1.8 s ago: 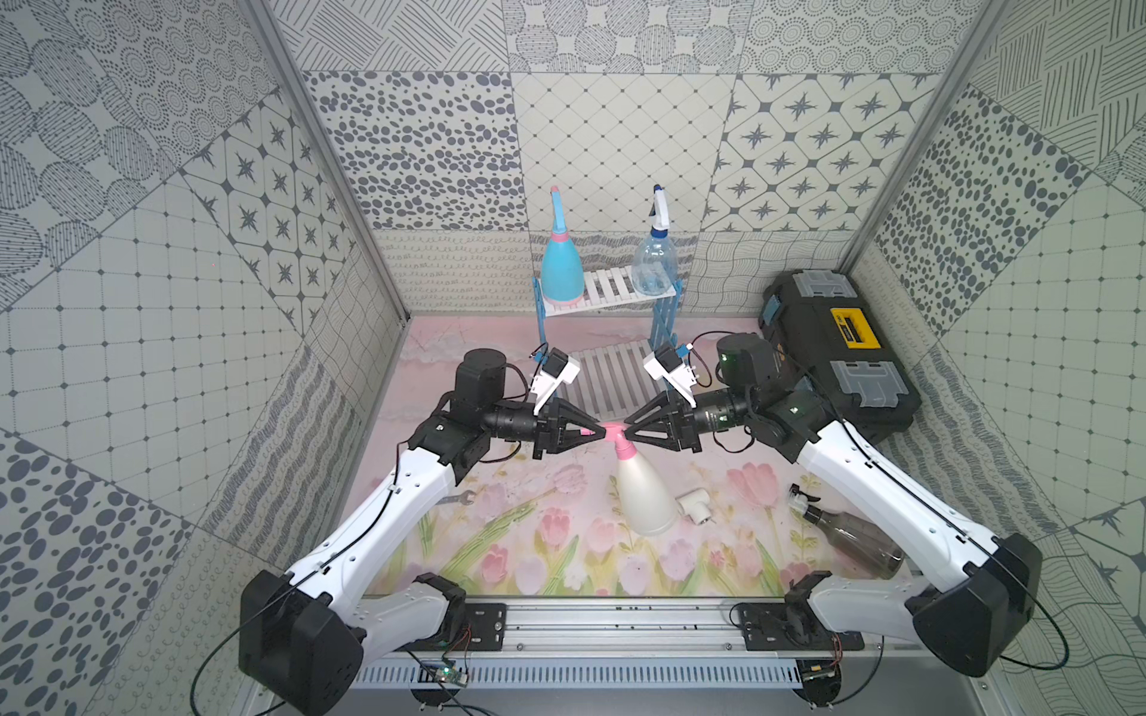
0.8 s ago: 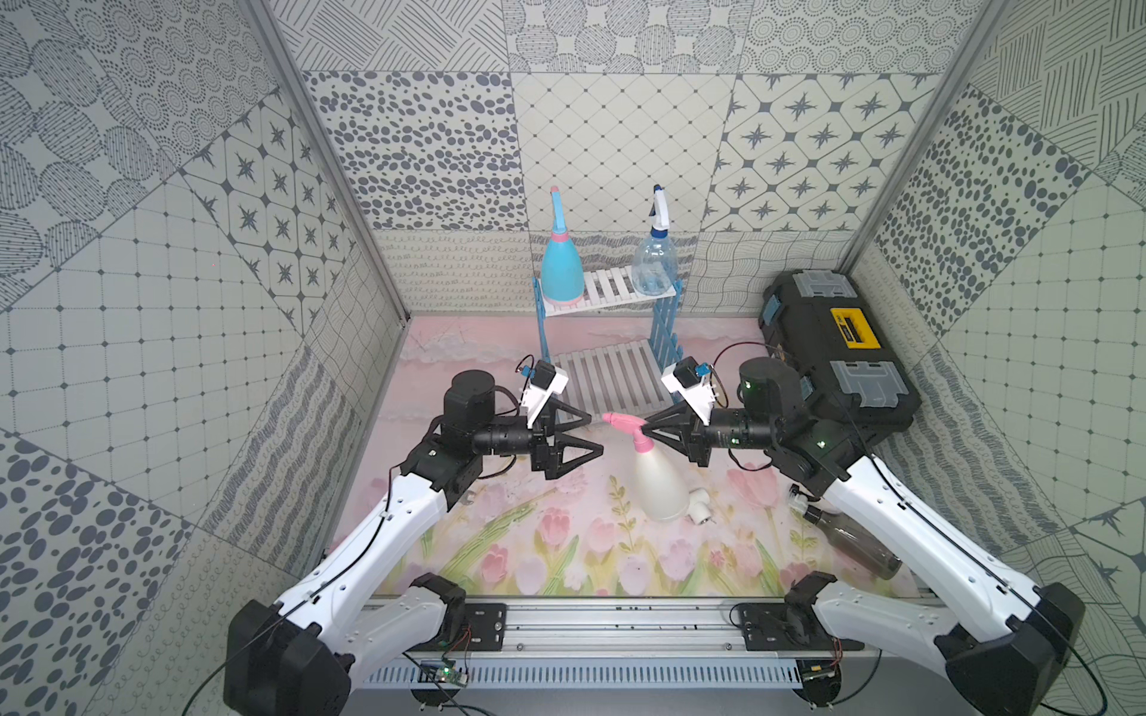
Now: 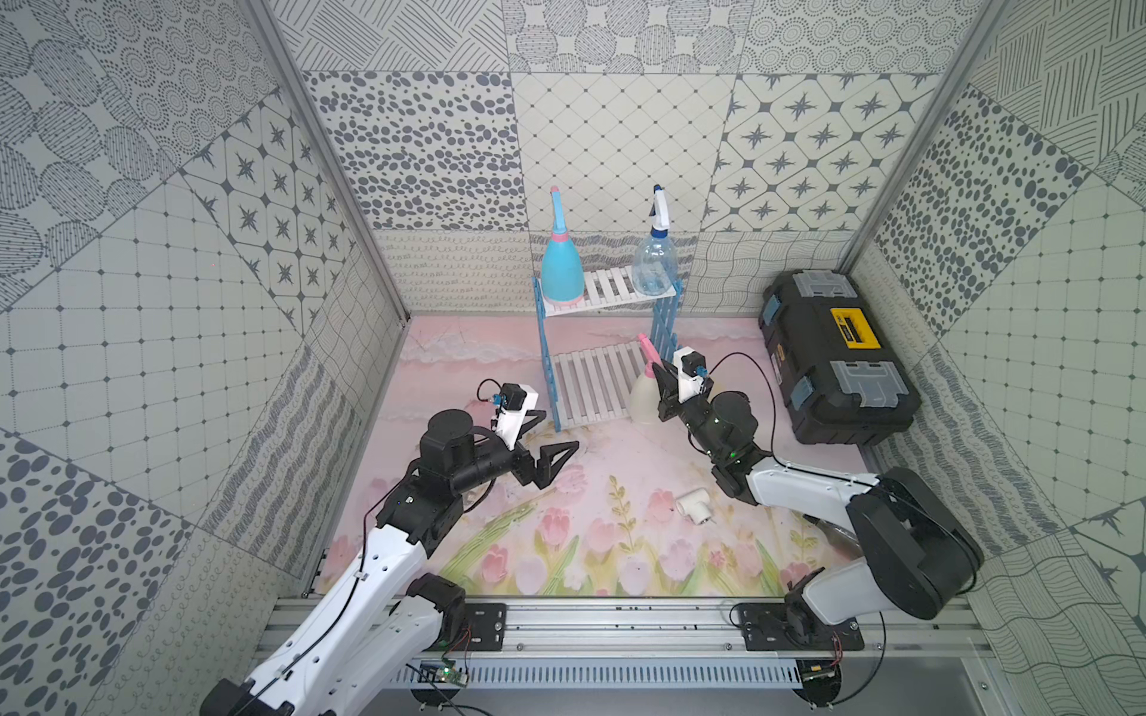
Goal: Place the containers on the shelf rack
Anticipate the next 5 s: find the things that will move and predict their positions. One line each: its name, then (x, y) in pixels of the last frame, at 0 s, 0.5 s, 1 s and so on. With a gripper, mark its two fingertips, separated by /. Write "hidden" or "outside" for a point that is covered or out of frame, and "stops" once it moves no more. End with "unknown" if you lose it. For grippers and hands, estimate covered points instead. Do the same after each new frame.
smoky grey spray bottle: (854, 535) (854, 535) (854, 535) (854, 535) (854, 535) (854, 535) (854, 535) (854, 535) (832, 517) (777, 489) (727, 476)
robot's left gripper: (545, 414)/(577, 443) (543, 416)/(575, 445) (544, 417)/(576, 446) (544, 417)/(576, 446) (544, 417)/(576, 446) (546, 419)/(578, 449) (553, 424)/(584, 454) (564, 430)/(593, 462) (568, 433)/(596, 465) (575, 439)/(602, 468) (594, 459)/(620, 473)
robot's right gripper: (655, 364)/(662, 361) (662, 349)/(670, 347) (658, 350)/(665, 348) (655, 352)/(669, 348) (651, 348)/(685, 337) (743, 365)/(791, 370) (863, 461)/(899, 509) (906, 509)/(927, 566) (868, 507)/(889, 553) (792, 469)/(821, 498) (736, 456)/(764, 482)

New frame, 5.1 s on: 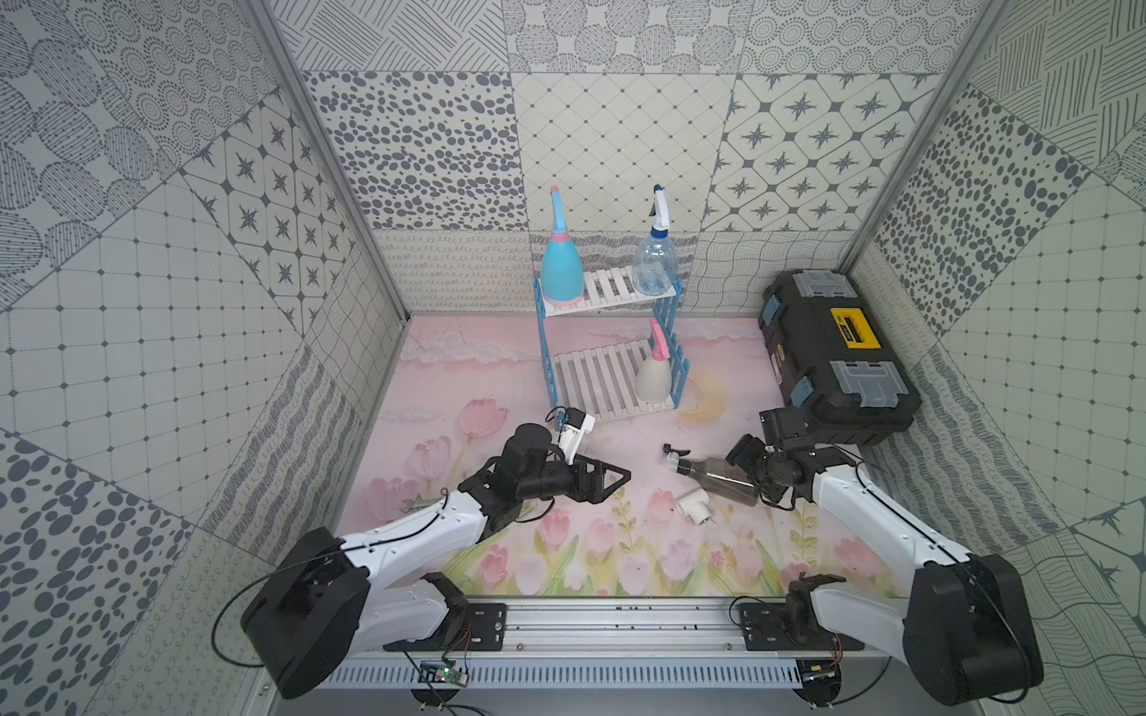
smoky grey spray bottle: (718, 474) (718, 474) (718, 474) (718, 477) (716, 480) (717, 479) (718, 478) (719, 471) (700, 469) (673, 451) hidden
robot's left gripper: (605, 467)/(630, 476) (647, 489)/(670, 482) (664, 489)/(681, 476) (674, 480)/(687, 465) (677, 470)/(687, 456) (684, 460)/(693, 446) (686, 456)/(692, 447) (684, 435)/(687, 431) (666, 434)/(672, 433) (633, 406)/(643, 408) (604, 364)/(614, 365)
robot's right gripper: (731, 455)/(759, 481) (735, 451)/(762, 478) (736, 456)/(763, 482) (737, 458)/(764, 485) (737, 464)/(765, 491) (737, 466)/(764, 493) (737, 464)/(764, 492) (753, 426)/(790, 454) (736, 431)/(776, 447) (704, 428)/(740, 431) (648, 442)/(683, 416)

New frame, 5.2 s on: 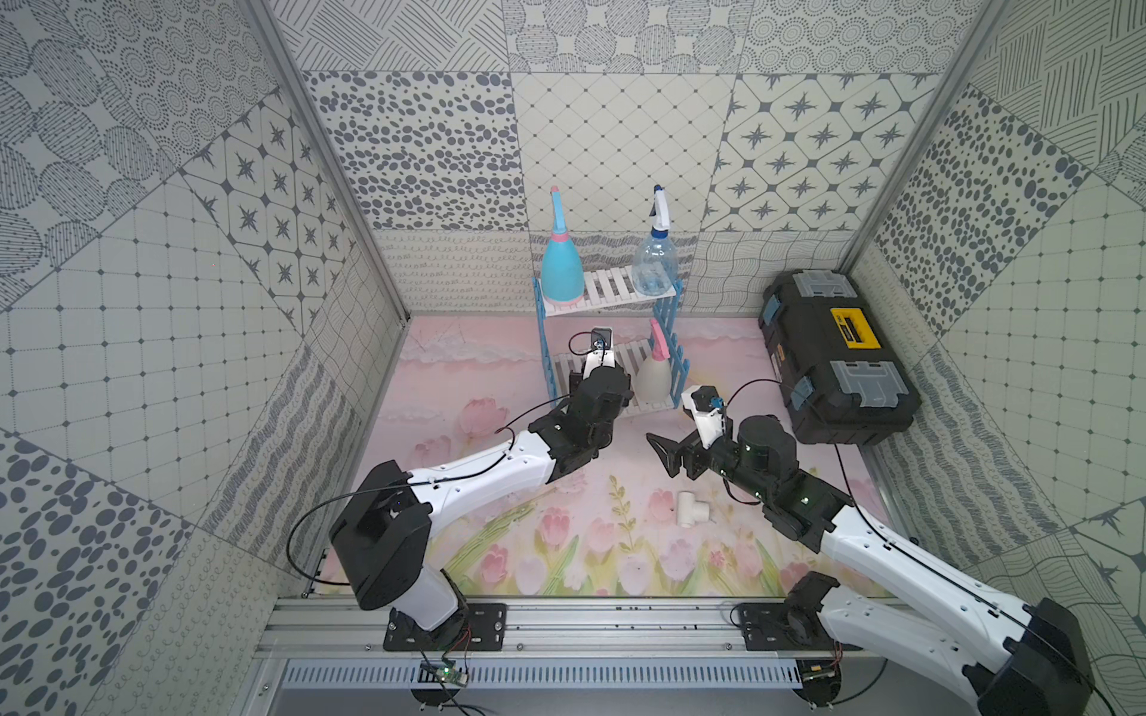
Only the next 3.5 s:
robot's left gripper: (599, 354)/(609, 355) (583, 351)/(592, 351) (576, 354)/(586, 353) (571, 353)/(587, 351) (561, 352)/(594, 350) (557, 356)/(601, 360) (479, 390)/(528, 393) (463, 446)/(506, 443)
robot's right gripper: (648, 436)/(683, 409) (652, 439)/(689, 413) (654, 441)/(690, 415) (656, 438)/(693, 413) (662, 435)/(701, 411) (678, 424)/(720, 405) (755, 407)/(795, 417) (738, 415)/(778, 419)

